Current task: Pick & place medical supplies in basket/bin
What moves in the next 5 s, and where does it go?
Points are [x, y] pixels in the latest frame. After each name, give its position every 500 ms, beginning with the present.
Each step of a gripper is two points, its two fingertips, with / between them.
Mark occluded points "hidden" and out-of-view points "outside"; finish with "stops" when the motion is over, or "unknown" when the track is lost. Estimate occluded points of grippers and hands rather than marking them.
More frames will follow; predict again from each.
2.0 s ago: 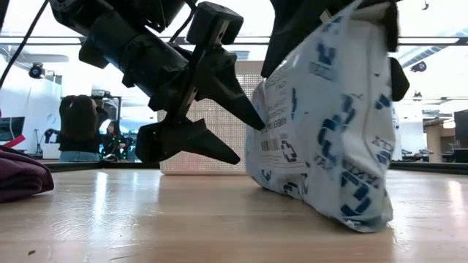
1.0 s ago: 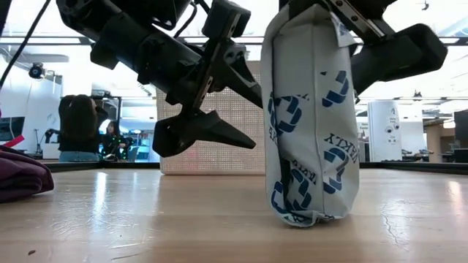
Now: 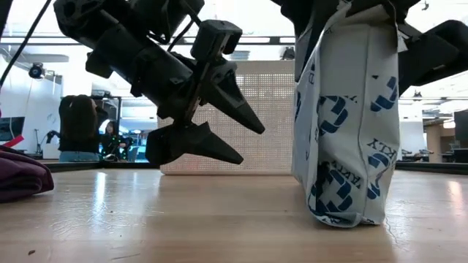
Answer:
white and blue Vakly medical supply pouch: [347, 119] [380, 124] [354, 98] [289, 24] [240, 94] [230, 130] stops
robot's left gripper: [243, 159]/[261, 134] [228, 174]/[245, 152] [190, 149]/[207, 130] [155, 88]/[168, 63] [158, 27]/outside [152, 34]/[158, 6] [159, 12]/outside outside outside [107, 18]/outside [108, 38]/[95, 16]
robot's right gripper: [301, 85]/[364, 120] [324, 139]/[379, 160] [311, 112]/[334, 125] [261, 5]/[272, 19] [234, 52]/[247, 69] [245, 36]/[264, 52] outside/[302, 21] outside/[338, 13] outside outside outside

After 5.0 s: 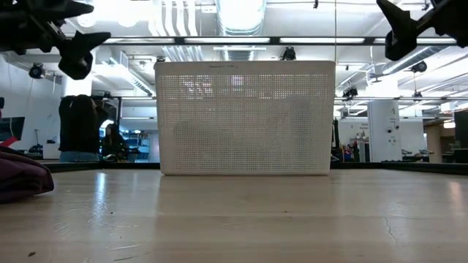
robot's left gripper: [108, 38]/[95, 16] [110, 42]/[99, 21] [112, 45]/[103, 24] [113, 60]/[104, 41] [115, 79]/[107, 61] [117, 74]/[109, 56] [117, 75]/[110, 57] [119, 91]/[113, 75] [120, 101]/[114, 86] [122, 94]/[111, 98] [124, 84]/[113, 94]
robot's right gripper: outside [376, 5]/[354, 38] outside/[369, 28] [394, 4]/[366, 35] [394, 4]/[366, 35] [395, 18]/[367, 48] [393, 41]/[367, 68] [392, 46]/[366, 72] [390, 51]/[364, 67] [390, 37]/[364, 52] [389, 36]/[364, 53]

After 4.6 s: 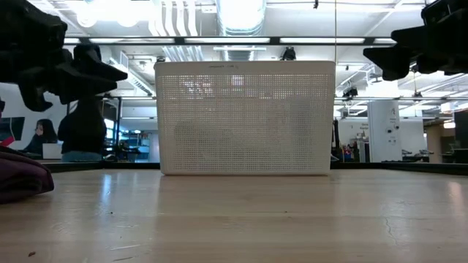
robot's left gripper: [124, 86]/[113, 94] [124, 84]/[113, 94] [119, 53]/[112, 59] [120, 58]/[113, 65] [122, 67]/[115, 63] [120, 76]/[115, 61] [120, 76]/[112, 64] [122, 91]/[114, 81] [122, 106]/[115, 98] [120, 118]/[113, 112] [120, 123]/[113, 117]

